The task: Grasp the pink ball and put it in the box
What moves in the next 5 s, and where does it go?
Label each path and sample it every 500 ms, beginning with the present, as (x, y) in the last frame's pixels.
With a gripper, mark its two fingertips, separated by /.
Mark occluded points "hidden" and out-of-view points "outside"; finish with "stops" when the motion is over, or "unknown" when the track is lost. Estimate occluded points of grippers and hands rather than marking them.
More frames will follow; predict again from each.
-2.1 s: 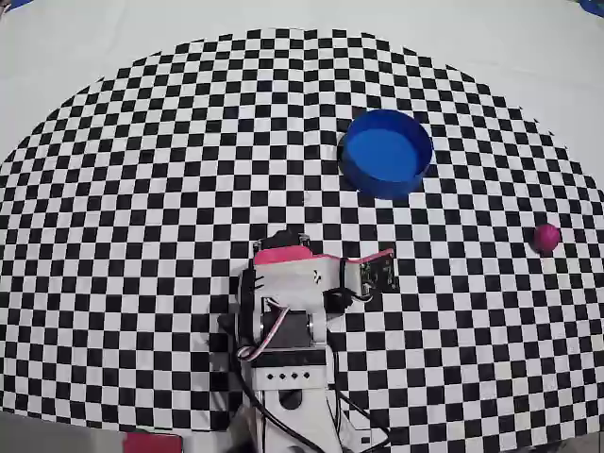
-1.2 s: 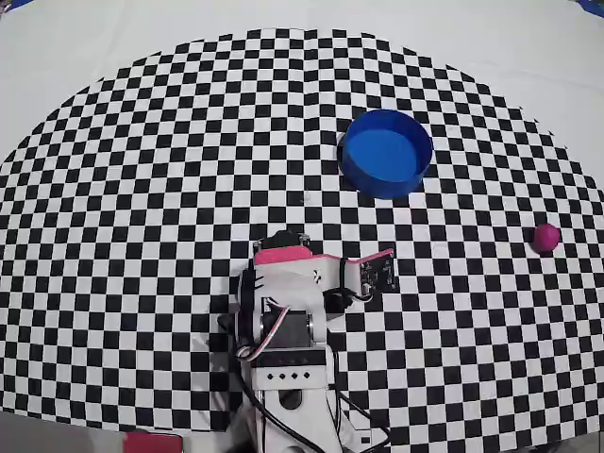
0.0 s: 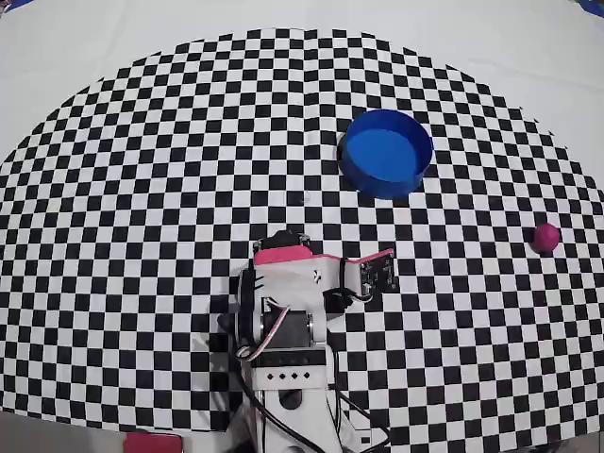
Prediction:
gripper: (289, 214)/(289, 214) (289, 214)/(289, 214) (289, 214)/(289, 214) (289, 214)/(289, 214) (289, 214)/(289, 214) (289, 201)/(289, 201) (287, 147)/(287, 147) (288, 119)/(286, 116) (301, 118)/(271, 113) (308, 114)/(266, 114) (326, 117)/(284, 114)

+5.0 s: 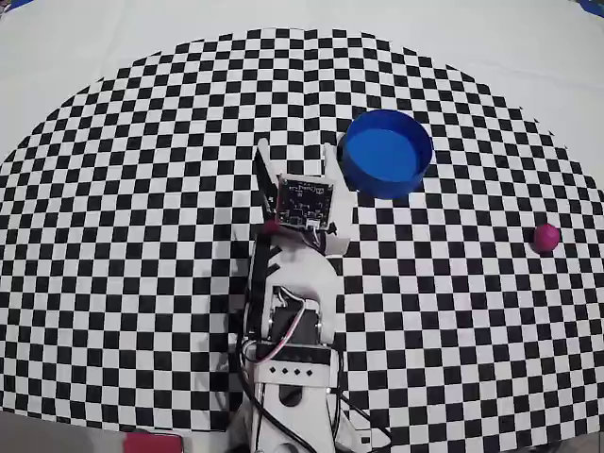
gripper: (326, 117)/(284, 114) (376, 128)/(336, 118) (428, 146)/(390, 129) (471, 170)/(436, 147) (507, 201)/(476, 172) (526, 222)/(498, 190) (535, 237)/(509, 205) (534, 241)/(509, 209) (532, 247)/(505, 212) (530, 250)/(504, 216) (539, 243)/(513, 210)

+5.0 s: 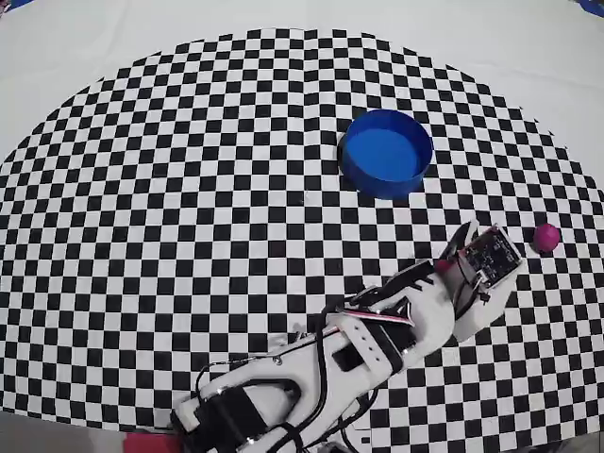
gripper: (539, 243)/(513, 210) (544, 243)/(519, 210) (553, 249)/(530, 215) (562, 247)/(539, 214) (569, 246)/(548, 214) (575, 242)/(555, 211) (582, 237)/(562, 207) (587, 234)/(568, 205) (589, 233)/(569, 202) (593, 230)/(573, 200) (593, 231)/(574, 201)

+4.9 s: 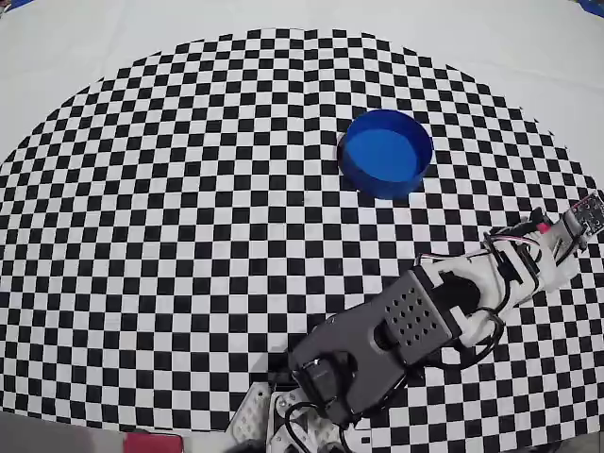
gripper: (594, 230)/(575, 200) (589, 234)/(570, 205) (591, 233)/(572, 204) (593, 230)/(574, 202) (591, 228)/(572, 200) (588, 232)/(569, 203) (589, 228)/(570, 199) (589, 227)/(570, 199) (586, 229)/(567, 201) (586, 230)/(580, 219) (589, 227)/(582, 216)

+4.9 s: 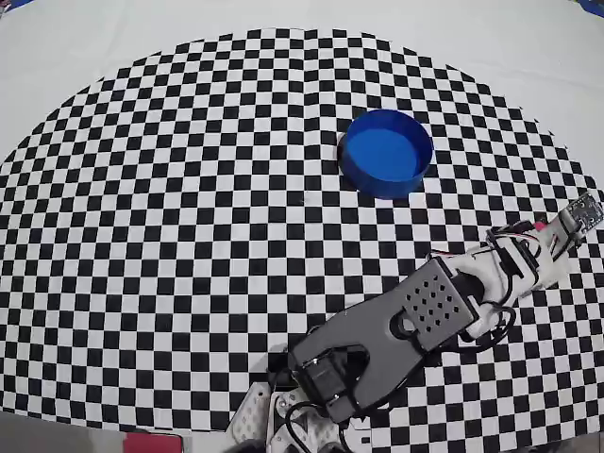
gripper: (587, 229)/(580, 218) (595, 220)/(588, 209) outside/(596, 199) outside/(602, 195) outside (585, 167)/(574, 155) (520, 125)/(507, 116) (466, 92)/(451, 84) (447, 79)/(431, 73) (424, 79)/(408, 74) (415, 80)/(399, 75)

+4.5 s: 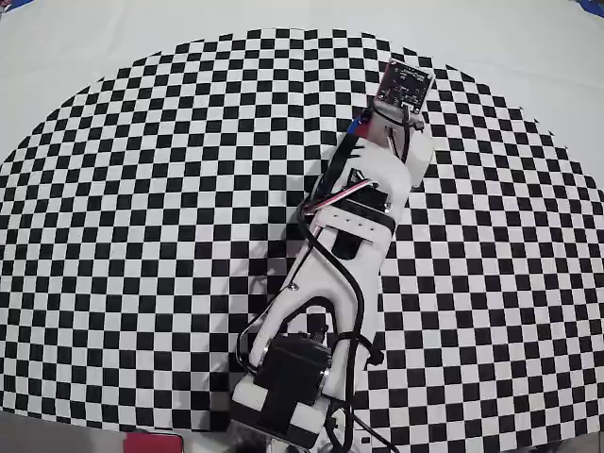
gripper: (424, 79)/(408, 74) (415, 80)/(399, 75) (413, 94)/(398, 89) (413, 96)/(398, 92) (413, 95)/(398, 91) (414, 104)/(400, 100) (417, 101)/(403, 96) (415, 108)/(402, 104) (418, 100)/(404, 96) stops

